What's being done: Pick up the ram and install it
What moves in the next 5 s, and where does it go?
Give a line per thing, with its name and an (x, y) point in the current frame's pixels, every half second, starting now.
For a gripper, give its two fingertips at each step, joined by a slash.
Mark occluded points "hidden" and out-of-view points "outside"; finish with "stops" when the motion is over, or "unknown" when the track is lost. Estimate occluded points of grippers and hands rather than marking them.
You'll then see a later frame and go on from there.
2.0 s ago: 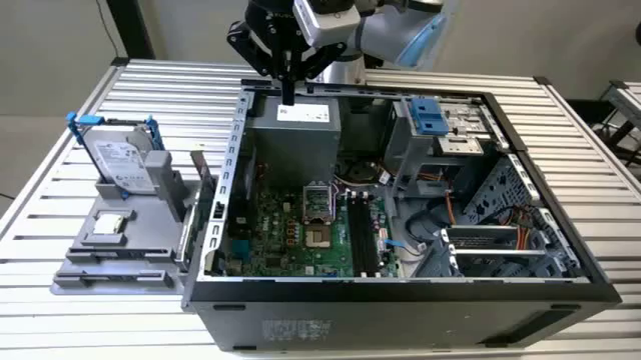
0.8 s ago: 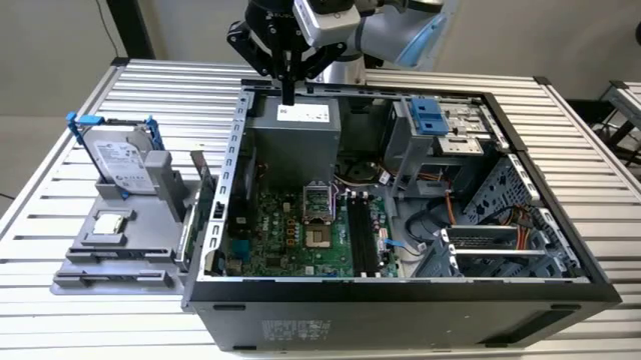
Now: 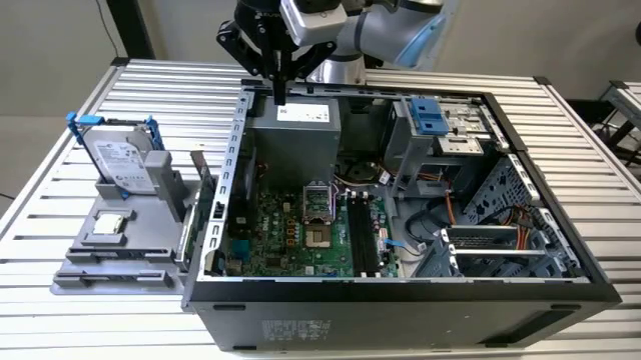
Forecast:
gripper: (280, 102)/(280, 102) (272, 102)/(272, 102) (262, 102)/(262, 102) (252, 102)/(252, 102) (242, 102)/(242, 102) (232, 102)/(232, 102) (222, 101)/(222, 101) (213, 101)/(213, 101) (203, 101)/(203, 101) (195, 101)/(195, 101) (186, 101)/(186, 101)

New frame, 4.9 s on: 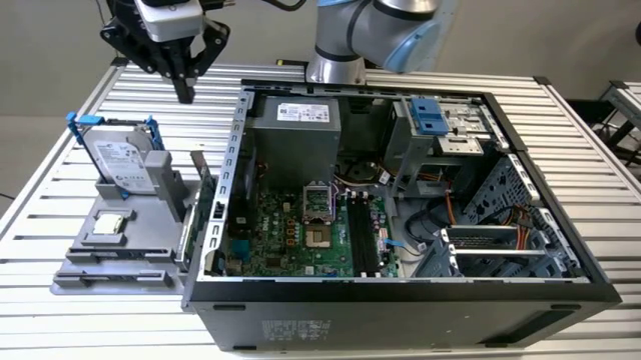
gripper: (188, 101)/(188, 101) (178, 101)/(178, 101) (168, 100)/(168, 100) (158, 100)/(158, 100) (149, 100)/(149, 100) (140, 100)/(140, 100) (130, 100)/(130, 100) (120, 99)/(120, 99) (110, 99)/(110, 99) (100, 99)/(100, 99) (92, 99)/(92, 99)

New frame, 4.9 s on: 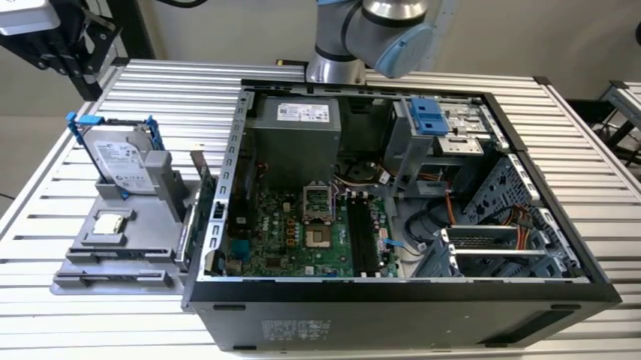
gripper: (94, 99)/(94, 99) (86, 99)/(86, 99) (82, 99)/(82, 99) (82, 99)/(82, 99) (80, 102)/(80, 102) (77, 106)/(77, 106) (74, 110)/(74, 110) (71, 115)/(71, 115) (68, 119)/(68, 119) (66, 122)/(66, 122) (64, 125)/(64, 125)

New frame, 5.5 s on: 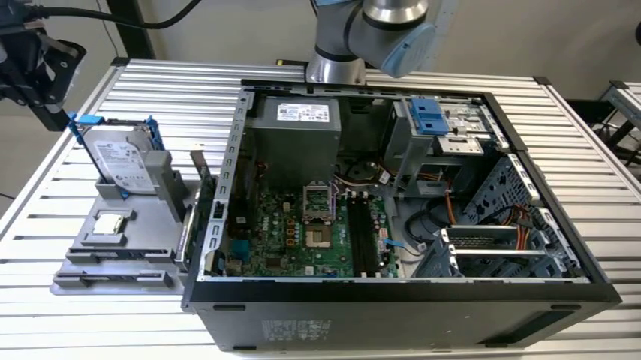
gripper: (61, 129)/(61, 129) (58, 134)/(58, 134) (57, 137)/(57, 137) (53, 142)/(53, 142) (49, 149)/(49, 149) (45, 156)/(45, 156) (40, 162)/(40, 162) (38, 165)/(38, 165) (34, 169)/(34, 169) stops

